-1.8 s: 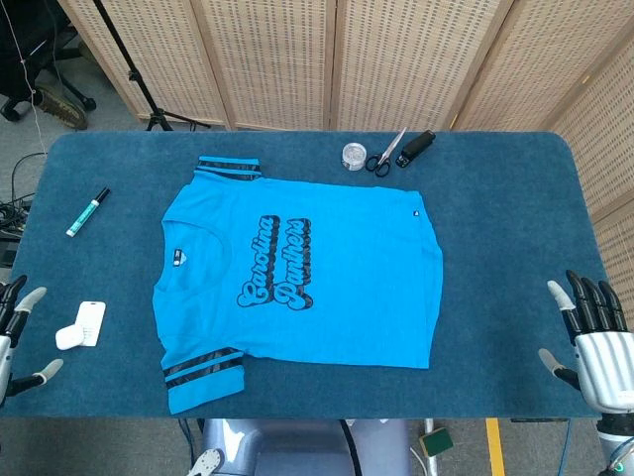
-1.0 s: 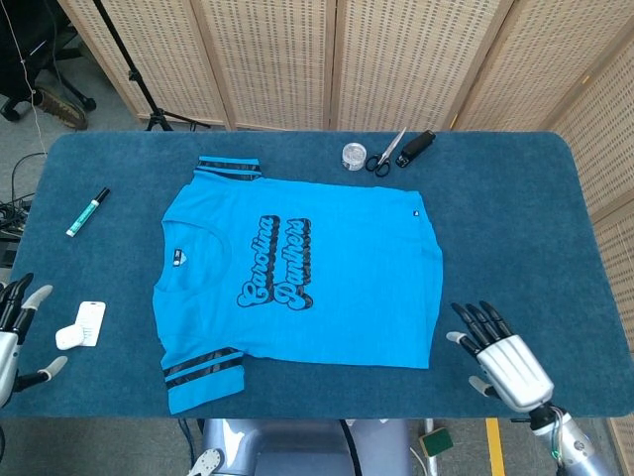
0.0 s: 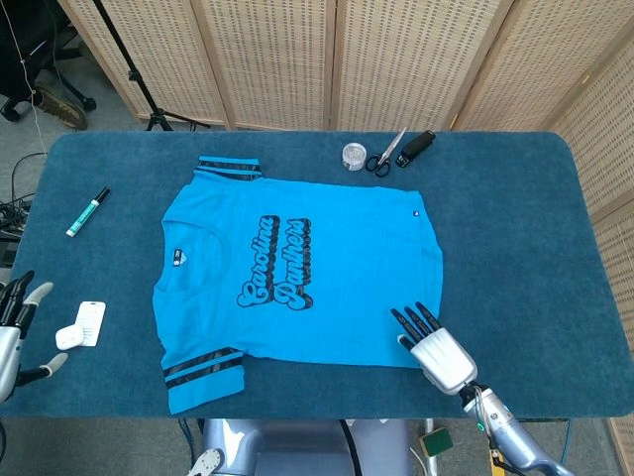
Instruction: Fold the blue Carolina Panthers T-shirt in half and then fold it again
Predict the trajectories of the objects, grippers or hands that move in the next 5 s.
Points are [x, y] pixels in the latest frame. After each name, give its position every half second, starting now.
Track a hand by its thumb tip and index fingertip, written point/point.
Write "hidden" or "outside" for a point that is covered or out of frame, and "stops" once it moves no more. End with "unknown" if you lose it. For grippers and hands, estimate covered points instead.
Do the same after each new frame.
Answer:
left robot hand: [66, 355]/[52, 284] [66, 355]/[52, 284] [66, 355]/[52, 284] [66, 355]/[52, 284] [66, 355]/[52, 285] [66, 355]/[52, 285] [86, 368]/[87, 300] [112, 393]/[129, 333] [141, 409]/[164, 364] [158, 412]/[178, 379] [167, 412]/[186, 384]
right robot hand: [423, 367]/[399, 338] [420, 364]/[396, 337] [417, 360]/[395, 336] [414, 356]/[400, 342] [411, 353]/[401, 344] [409, 351]/[402, 346] [408, 352]/[401, 347] [408, 351]/[402, 347] [410, 349]/[404, 345] stops

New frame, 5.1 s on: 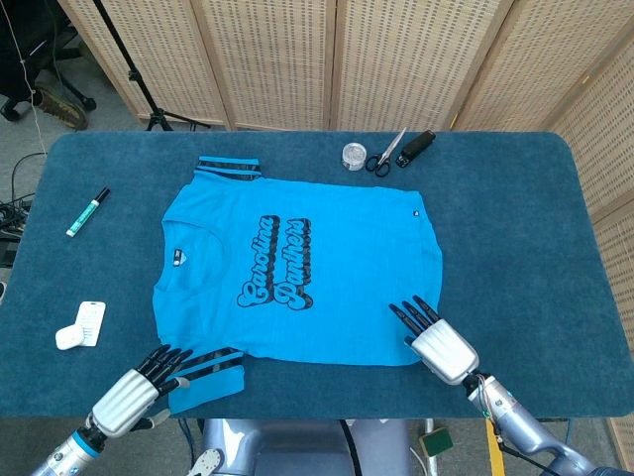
blue Carolina Panthers T-shirt: [290, 275] [290, 275] [290, 275] [290, 275] [290, 275] [290, 275] [290, 275] [289, 276] [288, 293] [288, 310] [290, 320]
left robot hand: [169, 412]/[188, 385] [167, 411]/[185, 385] [170, 408]/[189, 384] [175, 400]/[190, 380] [177, 399]/[190, 384] [177, 398]/[186, 388] [176, 397]/[183, 388] [168, 403]/[177, 394] [157, 427]/[167, 418] [150, 446]/[158, 439] [149, 458]/[160, 451]
right robot hand: [412, 345]/[406, 341] [412, 345]/[406, 341] [414, 343]/[408, 339] [414, 343]/[408, 339] [414, 343]/[408, 339] [414, 343]/[408, 339] [414, 343]/[408, 339] [413, 359]/[406, 353] [410, 393]/[405, 388] [416, 416]/[410, 411] [423, 429]/[417, 424]

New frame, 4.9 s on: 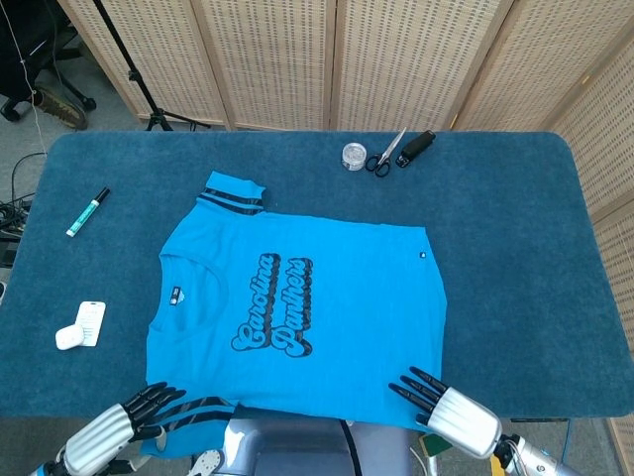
blue Carolina Panthers T-shirt: [290, 318] [291, 328] [292, 332] [292, 331] [292, 324] [290, 304] [290, 288] [290, 281] [291, 275] [293, 270] [293, 269]
left robot hand: [150, 456]/[160, 449] [148, 466]/[157, 460] [148, 472]/[157, 467] [150, 463]/[159, 457] [153, 427]/[163, 420] [163, 360]/[172, 353] [179, 303]/[186, 297] [195, 261]/[201, 256] [213, 238]/[218, 236] [221, 225]/[226, 222] [223, 222]/[228, 218]
right robot hand: [423, 425]/[417, 420] [422, 442]/[416, 437] [424, 450]/[419, 445] [425, 446]/[420, 439] [435, 416]/[428, 406] [442, 360]/[436, 351] [434, 308]/[432, 300] [423, 267]/[425, 261] [423, 248]/[425, 241] [429, 241]/[431, 235] [440, 252]/[435, 209]

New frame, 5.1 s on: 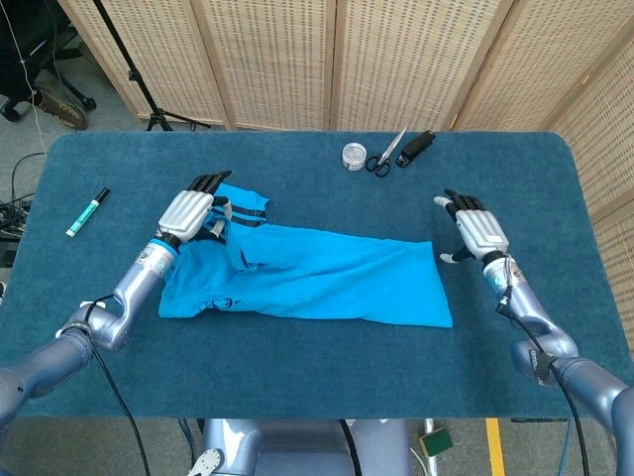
left robot hand: [224, 222]/[229, 218] [218, 215]/[224, 212] [207, 198]/[211, 191] [208, 189]/[212, 182] [202, 186]/[207, 177] [199, 190]/[198, 161] [195, 203]/[193, 156] [169, 236]/[168, 183] [81, 265]/[64, 207] [62, 266]/[40, 207] [62, 267]/[40, 207]
right robot hand: [442, 256]/[435, 199] [479, 274]/[480, 207] [507, 300]/[508, 233] [508, 299]/[509, 232] [508, 298]/[509, 232] [507, 299]/[508, 232] [509, 298]/[510, 232] [499, 306]/[493, 240] [477, 321]/[456, 260] [414, 320]/[382, 288] [422, 316]/[399, 294]

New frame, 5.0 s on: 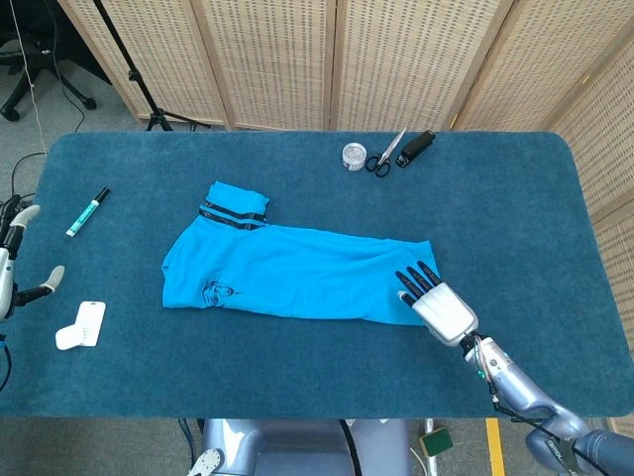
blue Carolina Panthers T-shirt: [293, 267] [293, 267] [293, 267] [293, 267] [293, 267] [293, 267] [293, 267] [293, 267] [295, 268] [308, 270] [340, 273]
left robot hand: [62, 267]/[40, 207] [62, 267]/[40, 207] [63, 267]/[41, 208] [64, 267]/[42, 208] [65, 268]/[43, 209] [65, 269]/[44, 209] [66, 269]/[46, 210] [66, 269]/[47, 210] [67, 270]/[47, 211] [68, 272]/[49, 211] [72, 273]/[54, 214]
right robot hand: [422, 316]/[399, 294] [416, 315]/[395, 297] [416, 310]/[399, 294] [418, 310]/[404, 298] [417, 307]/[406, 298] [415, 302]/[405, 295] [416, 302]/[407, 296] [417, 301]/[409, 296] [425, 299]/[419, 293] [450, 299]/[444, 292] [495, 289]/[487, 276]

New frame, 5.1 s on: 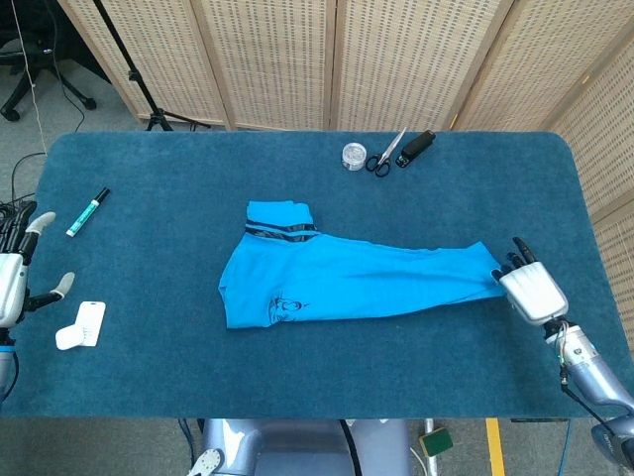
blue Carolina Panthers T-shirt: [345, 274] [389, 279] [415, 284] [407, 284] [395, 283] [384, 283] [376, 282] [372, 282] stops
right robot hand: [501, 288]/[493, 274] [555, 290]/[547, 273] [584, 301]/[577, 284] [549, 289]/[541, 273] [483, 280]/[471, 262] [423, 275]/[409, 258] [390, 267]/[376, 251] [367, 268]/[353, 253] [332, 291]/[320, 279] [316, 300]/[306, 291] [311, 315]/[293, 292]

